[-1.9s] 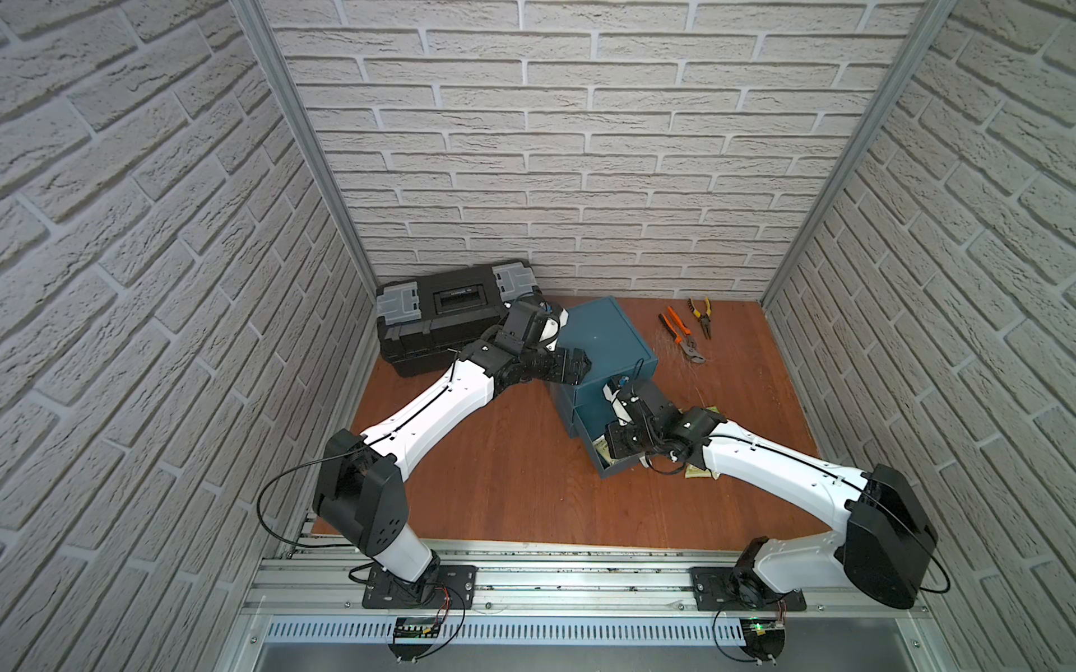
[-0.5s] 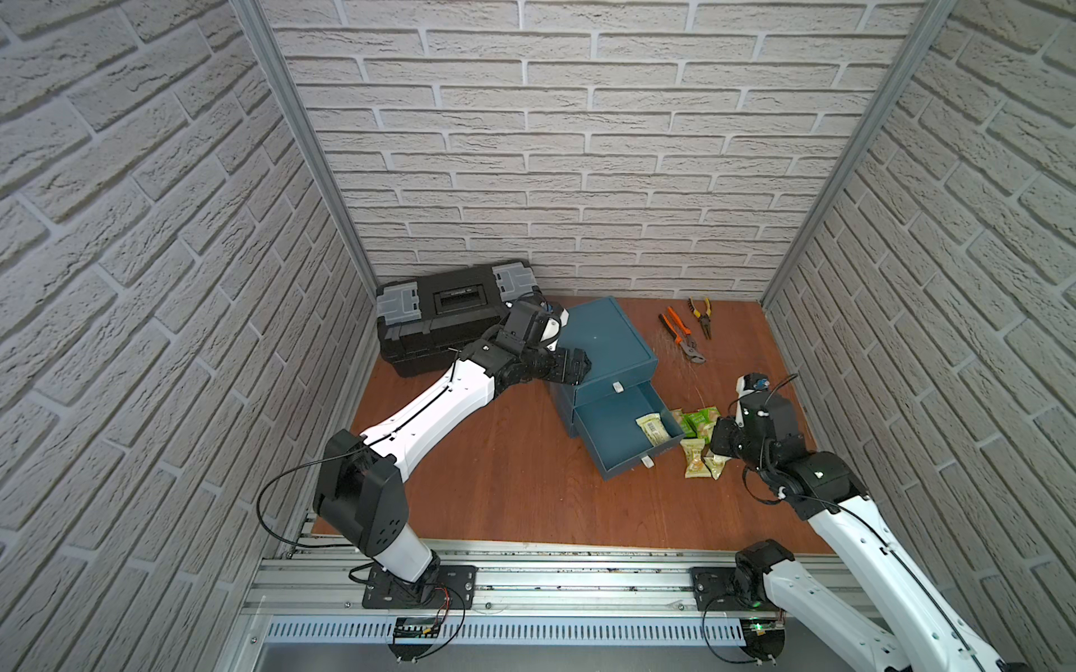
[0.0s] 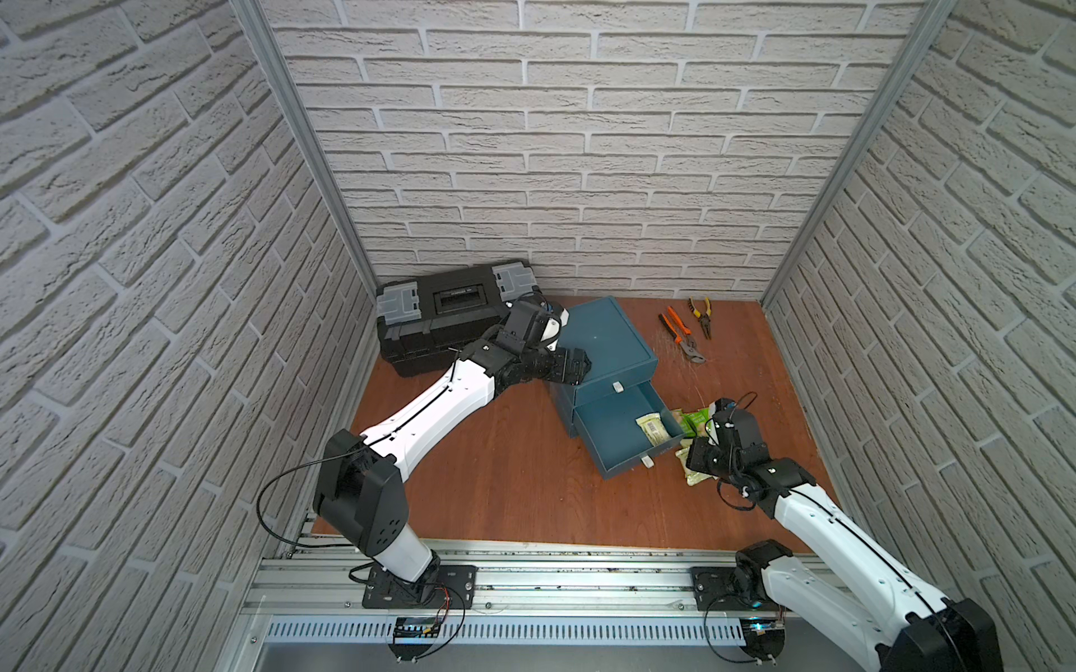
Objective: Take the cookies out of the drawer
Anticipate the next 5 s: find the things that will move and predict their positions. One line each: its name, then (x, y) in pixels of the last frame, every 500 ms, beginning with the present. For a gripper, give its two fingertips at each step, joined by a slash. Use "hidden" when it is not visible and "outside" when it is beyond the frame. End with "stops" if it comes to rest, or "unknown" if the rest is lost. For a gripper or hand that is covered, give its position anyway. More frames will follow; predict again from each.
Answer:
yellow cookie packet: (652, 430) (652, 430) (652, 430) (652, 430) hidden hidden hidden hidden hidden hidden (686, 429)
robot's right gripper: (693, 448)/(695, 449) (686, 441)/(702, 446) (680, 388)/(706, 389) (647, 432)/(671, 424) (635, 434)/(661, 424) (641, 430)/(647, 428) (636, 425)/(664, 418) (629, 437)/(659, 427) (633, 432)/(648, 428) (647, 426)/(662, 422) (695, 412)/(713, 412)

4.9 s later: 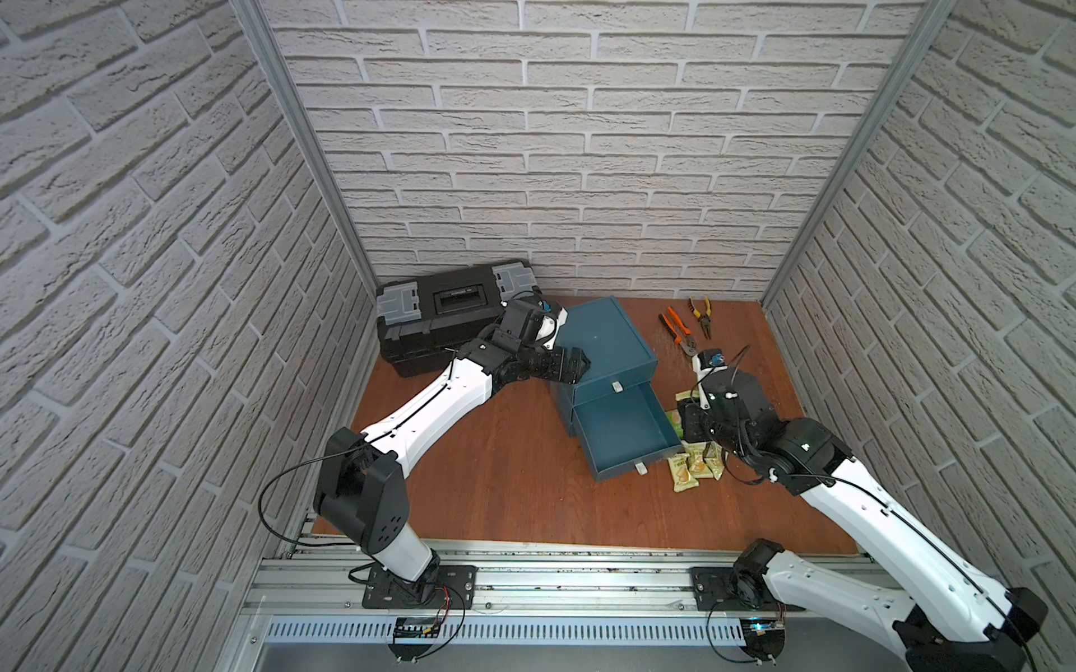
teal drawer with white tab: (624, 428) (624, 428) (624, 428) (624, 428) (617, 413) (604, 383) (600, 375) (600, 375) (599, 371) (594, 370) (588, 371)
yellow cookie packet: (688, 412) (683, 475) (670, 487) stops
robot's right gripper: (680, 405)/(698, 403) (681, 469)/(697, 471) (667, 465)/(695, 471) (673, 472)/(675, 472) (645, 453)/(646, 453) (624, 421)/(626, 422) (624, 398)/(625, 398) (653, 393)/(654, 393) (635, 396)/(636, 396) (658, 383)/(659, 383) (644, 384)/(645, 384)

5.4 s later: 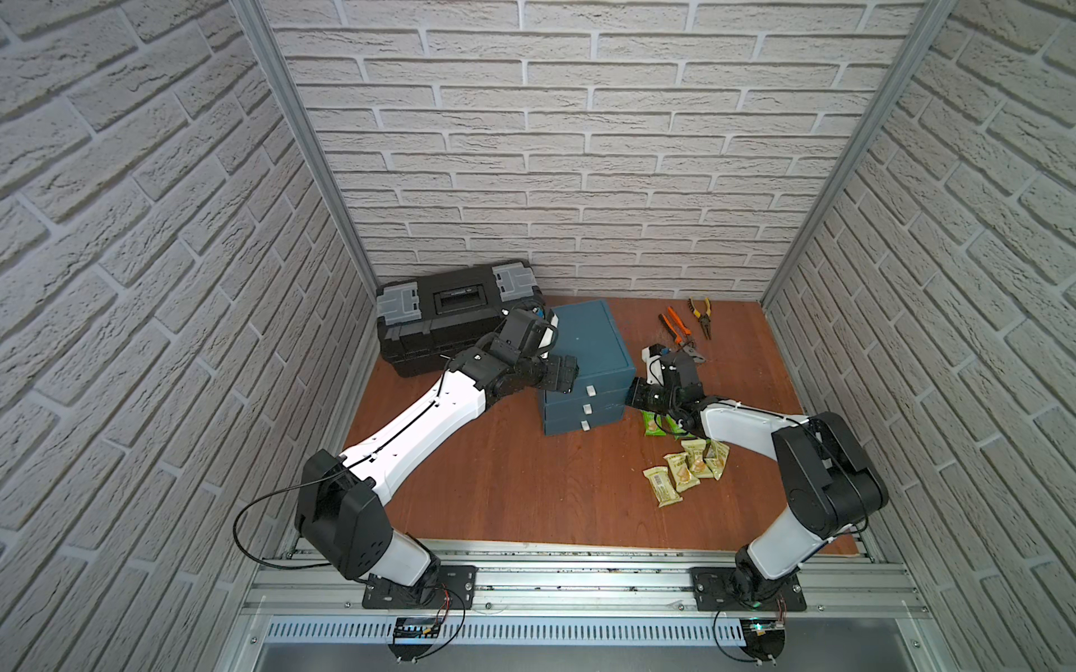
teal drawer with white tab: (582, 388) (580, 388) (580, 388) (579, 387) (578, 386) (579, 389) (581, 403) (584, 423) (589, 438) stops
black cookie packet: hidden hidden hidden hidden hidden hidden (591, 416) (596, 435) (601, 444) (602, 445) hidden
black cookie packet: hidden hidden hidden hidden hidden hidden (573, 421) (579, 440) (583, 451) stops
black cookie packet: hidden hidden hidden hidden hidden hidden (554, 424) (559, 442) (564, 452) stops
black cookie packet: hidden hidden hidden hidden hidden hidden (606, 413) (611, 432) (615, 441) hidden hidden
robot's right gripper: (619, 389)/(620, 389) (634, 397)/(650, 402) (602, 436)/(617, 442) (573, 432)/(585, 438) (579, 425)/(587, 430) (582, 423)/(582, 424) (585, 441)/(587, 442) (594, 464)/(595, 465) (603, 479)/(622, 481) (615, 435)/(641, 432) (586, 446)/(609, 437)

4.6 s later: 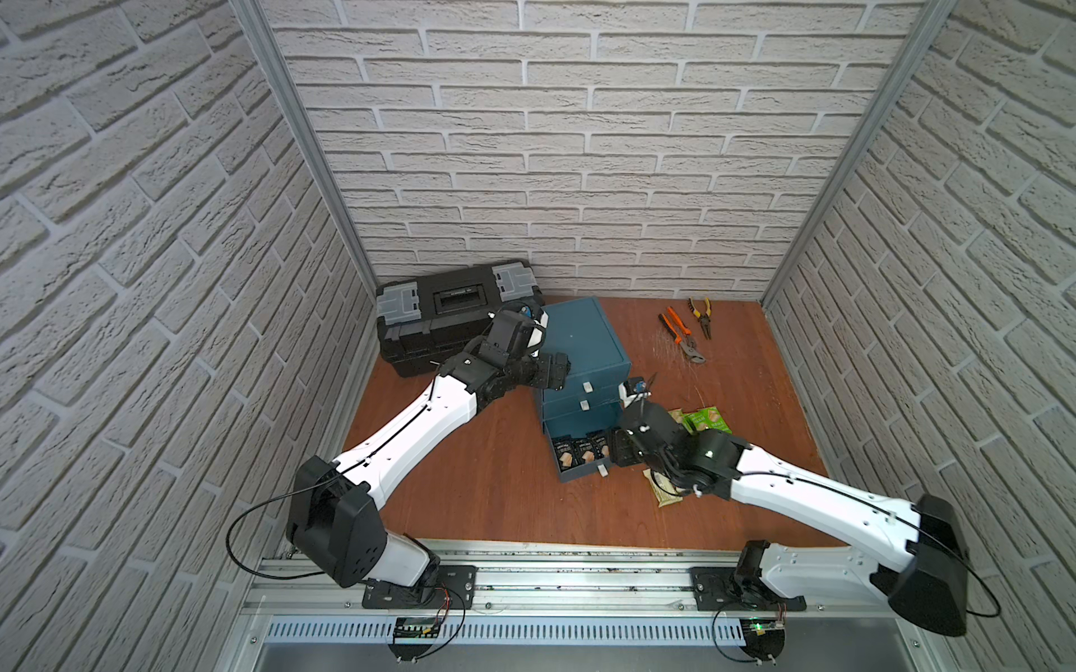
black cookie packet: (602, 445) hidden hidden hidden (628, 431) (687, 431) (691, 447) (666, 441) (650, 444) hidden hidden
robot's right gripper: (606, 433)/(631, 428) (585, 447)/(608, 439) (586, 443)/(594, 441) (597, 440)/(600, 439) (620, 417)/(623, 417) (684, 422)/(687, 422) (694, 441)/(696, 441) (663, 424)/(665, 424) (651, 431)/(674, 432) (625, 427)/(643, 425) (581, 448)/(599, 442)

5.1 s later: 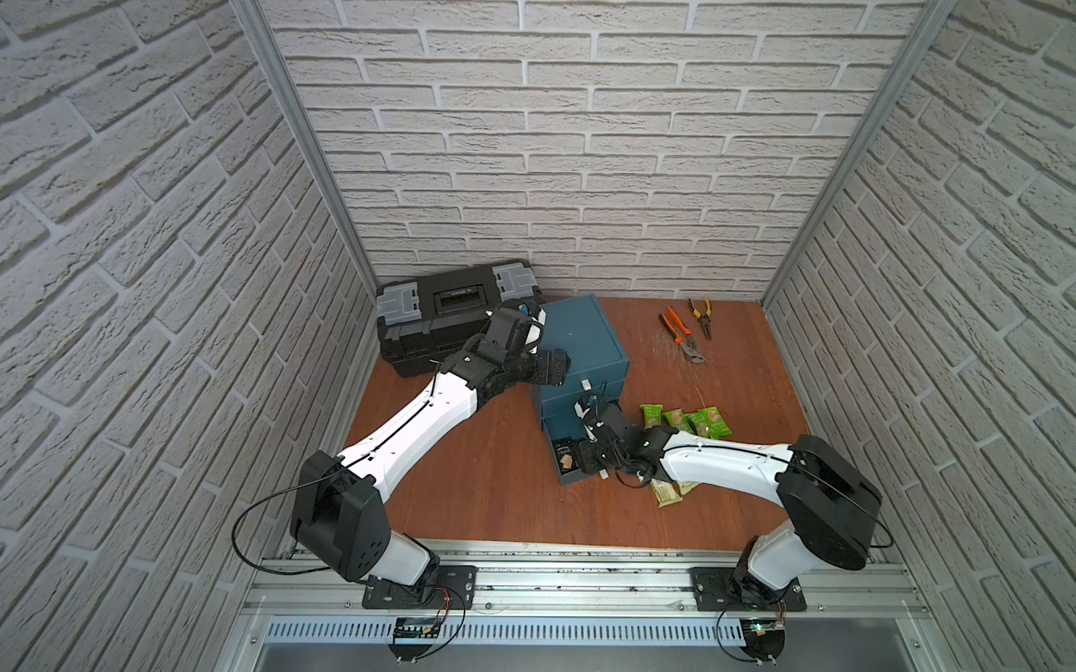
black cookie packet: (583, 452) (581, 453) (581, 451) (583, 447) (583, 449) (584, 450) (590, 449) (619, 440) (672, 433) (666, 442) (666, 442)
robot's right gripper: (573, 452)/(590, 445) (569, 448)/(576, 445) (577, 441)/(578, 441) (588, 427)/(590, 426) (577, 452)/(598, 443) (575, 451)/(587, 446) (582, 442)/(591, 438) (607, 426)/(617, 422) (666, 429)/(677, 429) (656, 436)/(677, 434) (657, 406)/(677, 404)

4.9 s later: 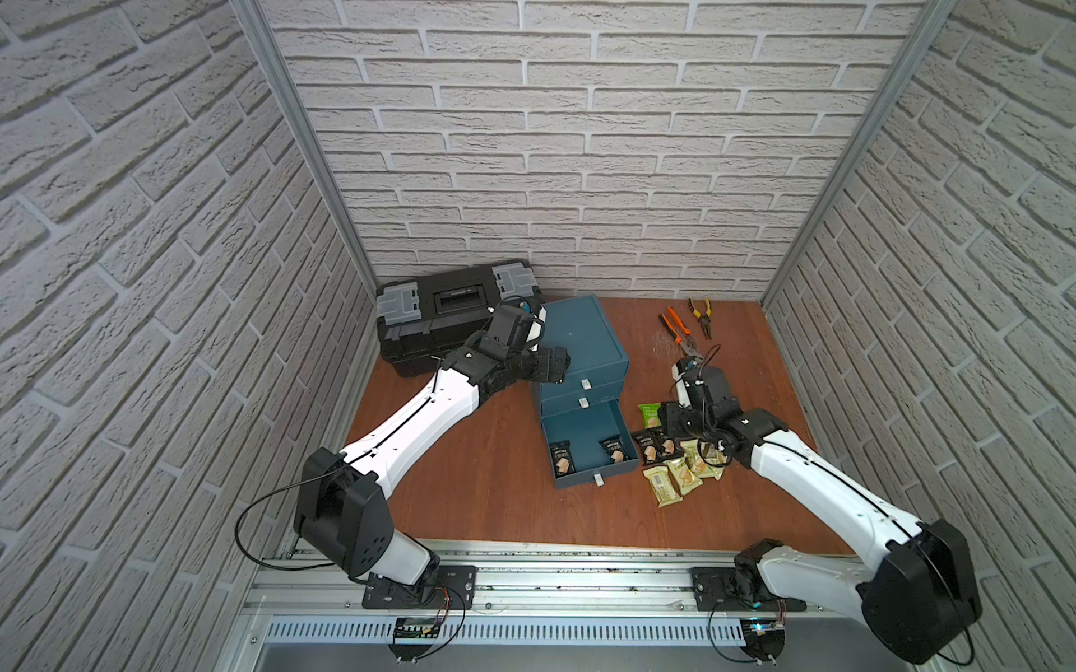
black cookie packet: (562, 457) (562, 457) (562, 457) (563, 456) (564, 456) (583, 445) (621, 463) (643, 488) (643, 497) stops
robot's right gripper: (660, 413)/(681, 411) (622, 423)/(640, 418) (570, 456)/(586, 450) (555, 458)/(575, 452) (558, 455)/(563, 453) (570, 438)/(576, 436) (609, 439)/(616, 437) (641, 487)/(648, 485) (634, 498)/(641, 497) (637, 484)/(661, 480) (602, 438)/(626, 429)

